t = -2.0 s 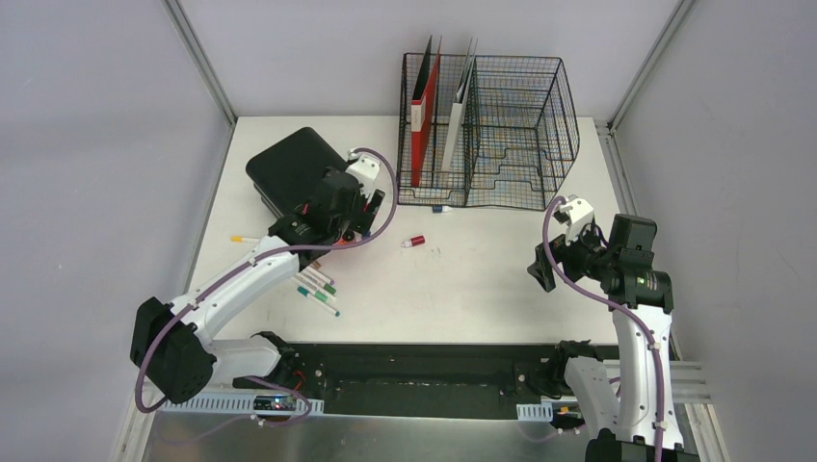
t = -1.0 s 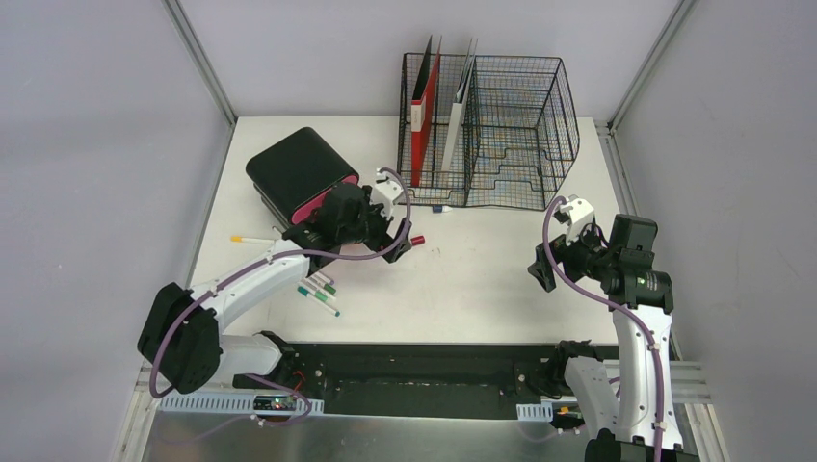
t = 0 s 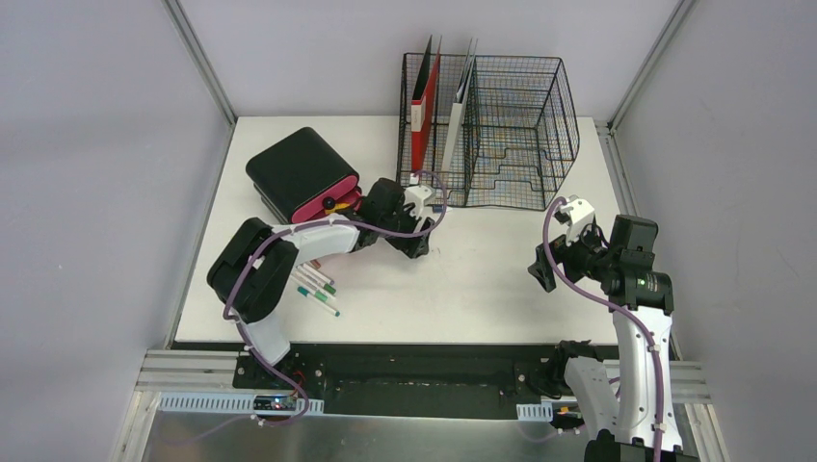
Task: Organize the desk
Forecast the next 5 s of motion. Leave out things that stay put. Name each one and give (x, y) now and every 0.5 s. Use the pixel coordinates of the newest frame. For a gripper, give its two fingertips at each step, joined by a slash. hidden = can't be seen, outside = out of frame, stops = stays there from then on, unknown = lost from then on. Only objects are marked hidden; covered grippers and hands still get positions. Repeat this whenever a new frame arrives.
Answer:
robot's left gripper: (410, 235)/(428, 249) (413, 235)/(421, 243) (414, 238)/(417, 241) (395, 250)/(398, 253) (379, 220)/(384, 223) (355, 212)/(360, 215) (341, 216)/(346, 218) (332, 212)/(337, 213) (325, 210)/(339, 214) (324, 212)/(351, 221) (346, 205)/(381, 223)
robot's right gripper: (530, 268)/(560, 248) (530, 268)/(560, 248) (530, 268)/(560, 248) (529, 268)/(559, 248) (529, 268)/(559, 248) (529, 268)/(559, 248) (530, 267)/(560, 248) (530, 267)/(560, 248) (530, 267)/(560, 248) (529, 268)/(559, 248) (518, 283)/(539, 253)

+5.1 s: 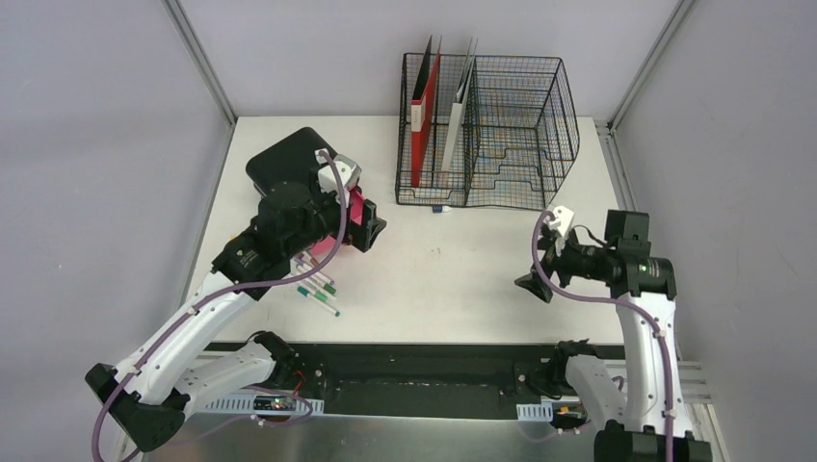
small blue bottle with white tip: (440, 209) (440, 209) hidden hidden hidden hidden hidden hidden hidden hidden (391, 203)
robot's left gripper: (351, 200)/(385, 221) (342, 212)/(373, 238) (334, 215)/(366, 240) (326, 212)/(360, 236) (322, 211)/(356, 234) (321, 210)/(355, 233) (321, 210)/(355, 233) (321, 210)/(354, 233) (322, 211)/(355, 233) (320, 210)/(353, 232) (313, 208)/(348, 230)
robot's right gripper: (515, 280)/(532, 247) (478, 270)/(480, 230) (447, 257)/(450, 220) (443, 237)/(436, 206) (441, 225)/(434, 203) (442, 223)/(437, 205) (442, 218)/(438, 204) (441, 220)/(439, 214) (435, 226)/(434, 220) (428, 234)/(427, 229) (396, 205)/(397, 200)

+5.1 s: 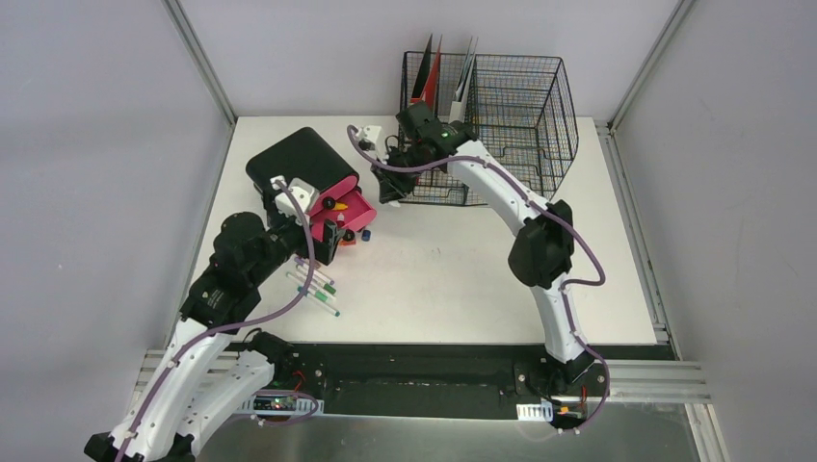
small blue bottle with white tip: (391, 203) hidden hidden hidden (349, 208) stops
robot's left gripper: (307, 207)/(343, 227) (299, 204)/(338, 224) (298, 204)/(337, 224) (302, 205)/(340, 225) (326, 212)/(358, 233) (351, 228)/(380, 236) (381, 252)/(406, 264) (379, 245)/(393, 251) (371, 236)/(385, 242) (366, 229)/(381, 234) (366, 228)/(380, 233)
robot's right gripper: (382, 200)/(383, 195) (336, 198)/(338, 192) (337, 205)/(343, 186) (363, 224)/(368, 203) (421, 253)/(423, 231) (478, 264)/(484, 239) (491, 265)/(499, 240) stops

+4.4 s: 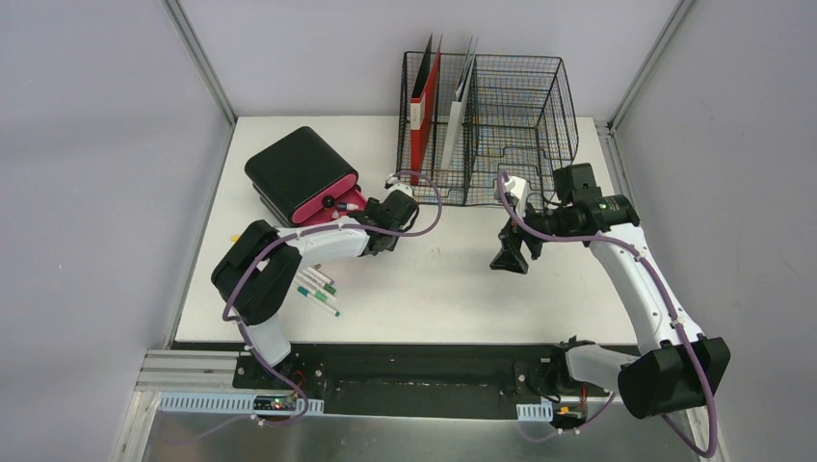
robot's left gripper: (366, 229)/(381, 235) (367, 227)/(381, 233) (368, 229)/(382, 234) (369, 228)/(386, 231) (371, 224)/(383, 225) (381, 229)/(386, 230) (387, 238)/(392, 240) (384, 225)/(389, 228) (362, 211)/(367, 214) (342, 202)/(347, 205) (335, 199)/(347, 205)

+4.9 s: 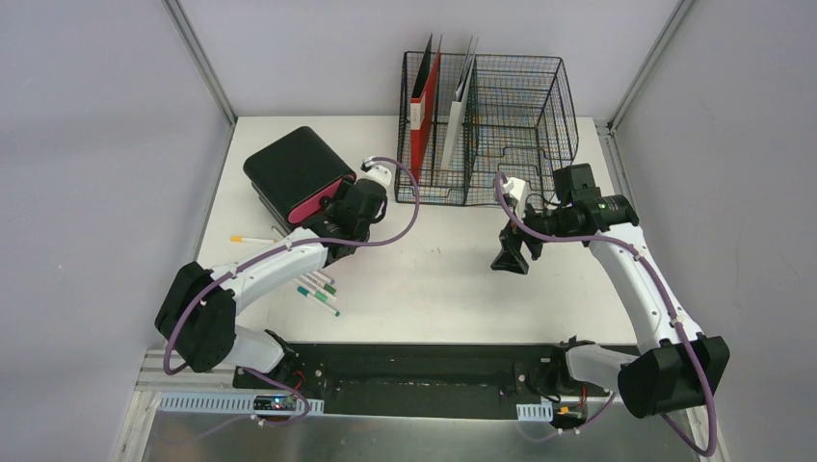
robot's left gripper: (335, 200)/(347, 205) (338, 203)/(352, 210) (350, 209)/(372, 221) (363, 221)/(385, 233) (367, 230)/(387, 242) (362, 222)/(374, 230) (361, 219)/(368, 225) (361, 218)/(365, 222) (361, 219)/(362, 220) (370, 230)/(372, 232) (359, 220)/(363, 224)

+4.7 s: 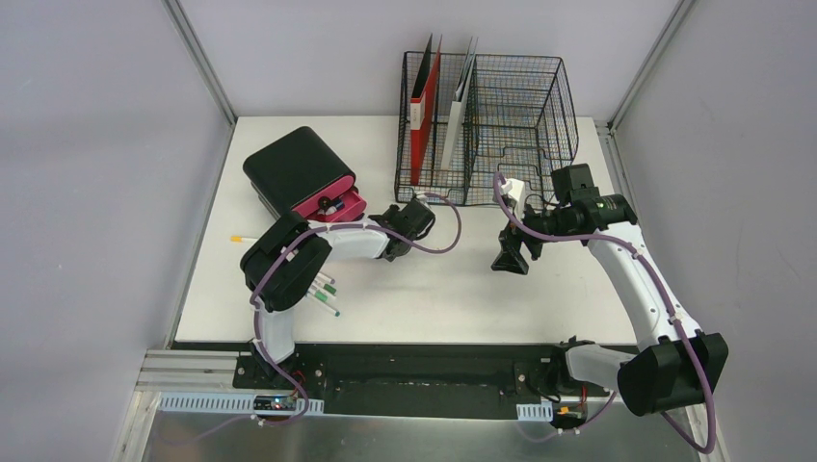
robot's left gripper: (368, 227)/(370, 230) (356, 215)/(361, 220) (352, 211)/(357, 217) (352, 214)/(355, 218) (363, 223)/(366, 226) (371, 230)/(376, 235) (373, 235)/(376, 238) (373, 216)/(377, 219) (356, 198)/(359, 202) (348, 189)/(351, 192) (343, 193)/(346, 196)

